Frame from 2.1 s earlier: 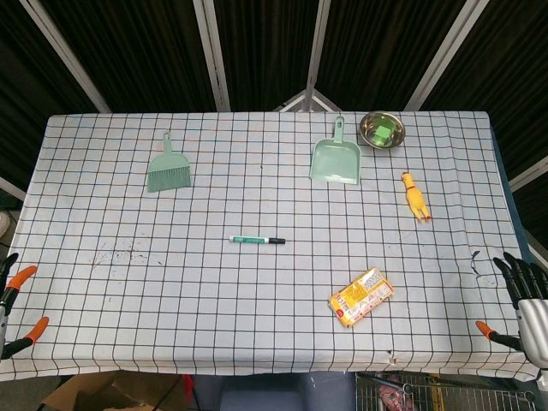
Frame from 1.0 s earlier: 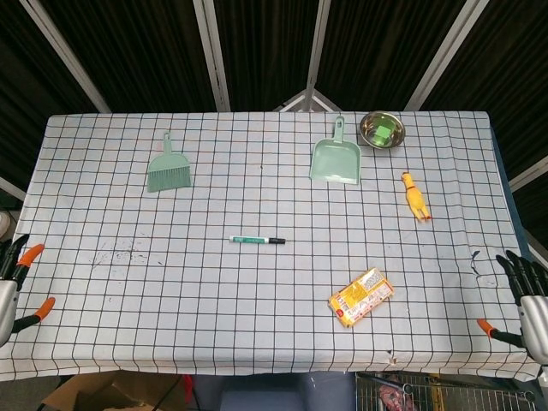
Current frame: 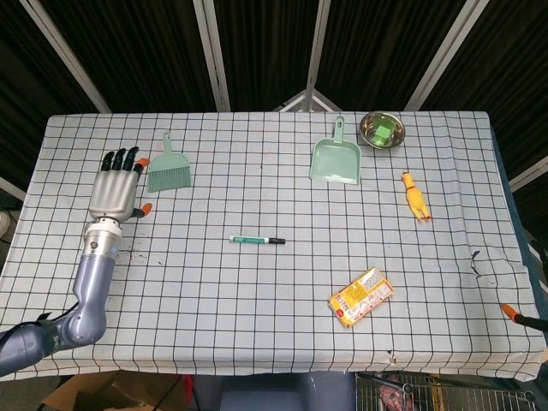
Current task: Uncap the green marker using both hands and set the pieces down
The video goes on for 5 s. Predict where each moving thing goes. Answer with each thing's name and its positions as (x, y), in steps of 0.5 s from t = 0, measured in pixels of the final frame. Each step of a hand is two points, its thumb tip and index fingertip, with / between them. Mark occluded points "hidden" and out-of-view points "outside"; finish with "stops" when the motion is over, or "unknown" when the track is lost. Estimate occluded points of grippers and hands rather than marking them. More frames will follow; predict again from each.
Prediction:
green and white marker body: (252, 240) (252, 240) (252, 240) (252, 240) (252, 240) (251, 239) (251, 237) (253, 233) (257, 228) (264, 222) (271, 222)
black marker cap: (277, 241) (277, 241) (277, 241) (277, 241) (277, 241) (276, 239) (277, 237) (280, 233) (286, 227) (294, 220) (302, 221)
left robot hand: (150, 205)/(148, 161) (192, 220)/(193, 186) (230, 240)/(232, 212) (241, 245)/(243, 228) (246, 244)/(247, 233) (247, 244)/(248, 235) (247, 241)/(248, 233) (250, 236)/(251, 228) (253, 232)/(254, 223) (259, 227)/(259, 217) (265, 227)/(266, 217)
right robot hand: (502, 305)/(529, 247) (502, 304)/(530, 240) (500, 301)/(526, 236) (500, 301)/(527, 238) (502, 302)/(530, 241) (504, 304)/(532, 242) (505, 305)/(533, 243) (501, 302)/(527, 239) (472, 284)/(490, 222) (421, 264)/(428, 207) (385, 254)/(388, 203)

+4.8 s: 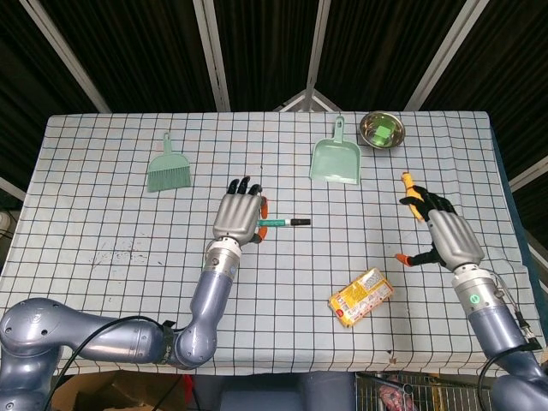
green and white marker body: (270, 223) (273, 222) (278, 224) (281, 224) (283, 227) (286, 228) (286, 229) (286, 229) (278, 228) (243, 228) (231, 240)
black marker cap: (301, 222) (305, 220) (310, 224) (313, 223) (315, 228) (318, 228) (318, 229) (318, 230) (325, 232) (326, 240) (315, 267)
left robot hand: (264, 228)/(265, 218) (267, 226)/(268, 216) (272, 229)/(273, 218) (276, 229)/(276, 219) (278, 232)/(279, 222) (280, 233)/(281, 223) (280, 233)/(281, 223) (280, 234)/(281, 223) (271, 232)/(272, 223) (235, 233)/(235, 224) (218, 234)/(221, 213)
right robot hand: (396, 255)/(401, 201) (368, 253)/(369, 206) (342, 241)/(342, 208) (326, 243)/(327, 218) (317, 238)/(318, 218) (316, 236)/(317, 219) (316, 236)/(317, 221) (314, 236)/(315, 225) (321, 236)/(324, 227) (326, 243)/(327, 228) (324, 252)/(327, 216)

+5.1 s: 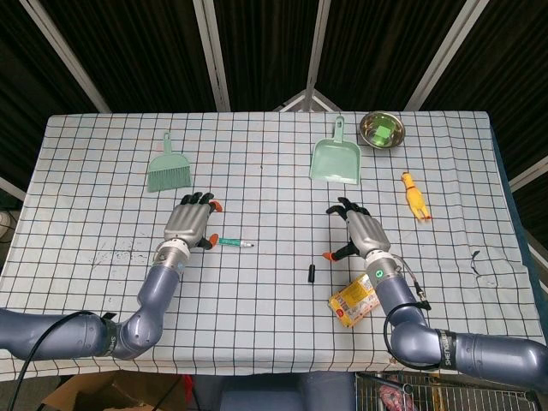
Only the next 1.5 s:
left robot hand: (216, 235)/(220, 210) (192, 234)/(198, 204) (108, 243)/(113, 206) (59, 265)/(60, 225)
right robot hand: (324, 254)/(327, 212) (364, 233)/(372, 187) (392, 249)/(405, 195) (422, 288)/(437, 229)

